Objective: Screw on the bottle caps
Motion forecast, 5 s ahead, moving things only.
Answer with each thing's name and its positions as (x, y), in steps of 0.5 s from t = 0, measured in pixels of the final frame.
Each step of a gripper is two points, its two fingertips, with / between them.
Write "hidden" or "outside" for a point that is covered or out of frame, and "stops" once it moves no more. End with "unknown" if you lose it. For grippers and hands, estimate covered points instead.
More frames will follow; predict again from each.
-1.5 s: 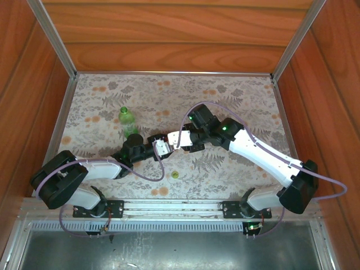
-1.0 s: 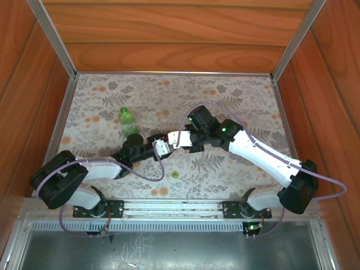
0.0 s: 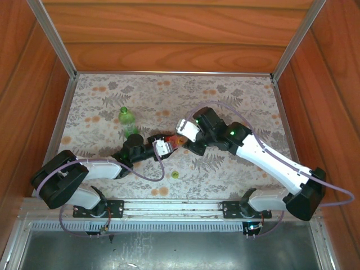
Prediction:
orange bottle cap: (182, 141) hidden hidden hidden (182, 141) hidden hidden hidden (181, 140) (178, 133) (179, 129)
robot's left gripper: (174, 136)/(177, 148) (174, 136)/(177, 148) (174, 136)/(177, 148) (174, 136)/(177, 148) (174, 136)/(177, 148) (174, 136)/(177, 148) (173, 136)/(177, 148) (173, 137)/(177, 148) (173, 137)/(177, 149) (174, 133)/(178, 144) (178, 130)/(181, 142)
robot's right gripper: (183, 146)/(188, 136) (182, 146)/(181, 135) (181, 145)/(180, 139) (178, 142)/(183, 140) (182, 146)/(184, 135) (182, 146)/(180, 135) (182, 144)/(180, 138) (181, 144)/(181, 138) (178, 144)/(185, 129) (182, 133)/(193, 118) (178, 132)/(183, 121)

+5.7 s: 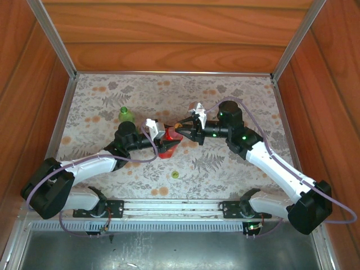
red bottle: (170, 142) (171, 134) (172, 135) (173, 136) (175, 134) (175, 112) (174, 96) (175, 94) stops
orange bottle cap: (178, 126) (181, 118) (182, 118) (181, 119) (182, 115) (176, 95) (173, 82) hidden (176, 78) stops
robot's left gripper: (177, 129)/(180, 141) (177, 120)/(183, 130) (177, 122)/(183, 131) (178, 123)/(183, 133) (167, 121)/(179, 139) (148, 123)/(164, 138) (144, 122)/(161, 135) (146, 124)/(163, 137) (156, 123)/(171, 138) (163, 127)/(176, 143) (164, 125)/(176, 142)
robot's right gripper: (176, 130)/(178, 125) (179, 119)/(183, 116) (179, 120)/(191, 114) (177, 121)/(183, 117) (180, 118)/(184, 116) (172, 95)/(178, 92) (170, 79)/(175, 77) (168, 80)/(180, 75) (188, 89)/(207, 83) (206, 106)/(223, 104) (209, 110)/(217, 109)

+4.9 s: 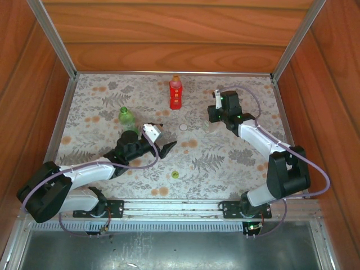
clear bottle: (210, 122) (208, 124) (205, 126) (200, 127) (200, 126) (194, 129) (178, 139) (174, 141) (171, 142) stops
robot's left gripper: (164, 125)/(176, 142) (164, 125)/(178, 141) (184, 118)/(196, 134) (196, 119)/(205, 133) (200, 121)/(206, 130) (195, 125)/(200, 133) (177, 136)/(182, 144) stops
robot's right gripper: (208, 110)/(218, 108) (208, 112)/(215, 111) (206, 114)/(214, 114) (203, 115)/(211, 115) (202, 114)/(210, 114) (198, 115)/(213, 113) (181, 135)/(194, 125) (175, 136)/(184, 129) (174, 135)/(180, 131) (173, 137)/(179, 132) (171, 137)/(181, 129)

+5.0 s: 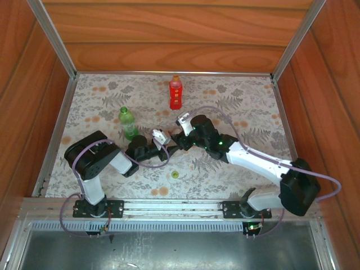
robot's left gripper: (175, 137)/(181, 146) (167, 141)/(173, 150) (165, 142)/(171, 151) (165, 142)/(171, 151) (171, 141)/(176, 150) (176, 141)/(181, 151) stops
robot's right gripper: (171, 137)/(182, 128) (182, 124)/(194, 119) (178, 126)/(189, 123) (179, 127)/(186, 125) (192, 133)/(199, 132) (200, 141)/(209, 140) (200, 140)/(209, 140) (201, 142)/(209, 141) (199, 140)/(206, 139) (186, 131)/(194, 129) (176, 137)/(184, 134)

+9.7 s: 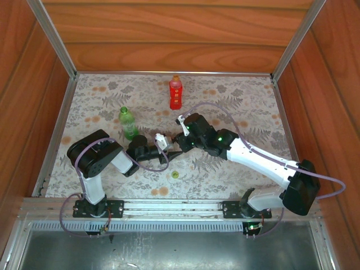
robot's right gripper: (176, 139)/(183, 135) (175, 140)/(182, 136) (175, 141)/(182, 136) (175, 143)/(186, 135) (180, 137)/(187, 134) (182, 138)/(187, 136) (183, 139)/(187, 138) (182, 137)/(185, 136) (178, 136)/(186, 133) (175, 140)/(186, 134) (176, 141)/(183, 136)

